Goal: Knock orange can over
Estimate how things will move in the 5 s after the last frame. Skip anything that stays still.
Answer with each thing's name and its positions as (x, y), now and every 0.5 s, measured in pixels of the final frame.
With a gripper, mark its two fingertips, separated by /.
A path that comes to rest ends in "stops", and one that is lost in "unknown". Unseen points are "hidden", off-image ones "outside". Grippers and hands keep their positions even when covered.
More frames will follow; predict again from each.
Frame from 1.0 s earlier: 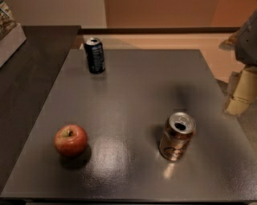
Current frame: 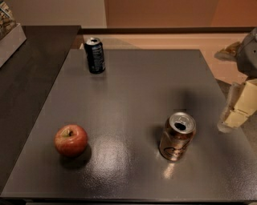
orange soda can: (177, 137) (177, 137) (177, 137) (177, 137) (177, 137) (177, 137) (177, 137) (177, 133) (177, 122) (181, 110) (191, 106)
robot gripper: (216, 56)/(223, 129) (201, 67)/(207, 141) (188, 79)/(195, 153) (180, 88)/(189, 162) (177, 92)/(186, 168) (174, 99)/(182, 167) (171, 108)/(176, 157) (171, 110)/(172, 146) (173, 100)/(173, 133) (177, 85)/(177, 121) (185, 84)/(188, 118)

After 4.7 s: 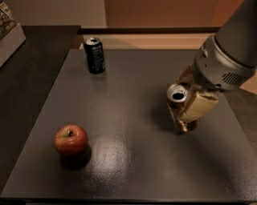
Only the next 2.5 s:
orange soda can: (183, 107) (195, 106) (200, 107) (201, 111) (195, 114) (184, 123)
robot gripper: (178, 83)/(179, 119) (188, 84)/(192, 118) (192, 88)/(198, 119) (193, 93)/(199, 123) (188, 97)/(194, 127) (187, 95)/(196, 140)

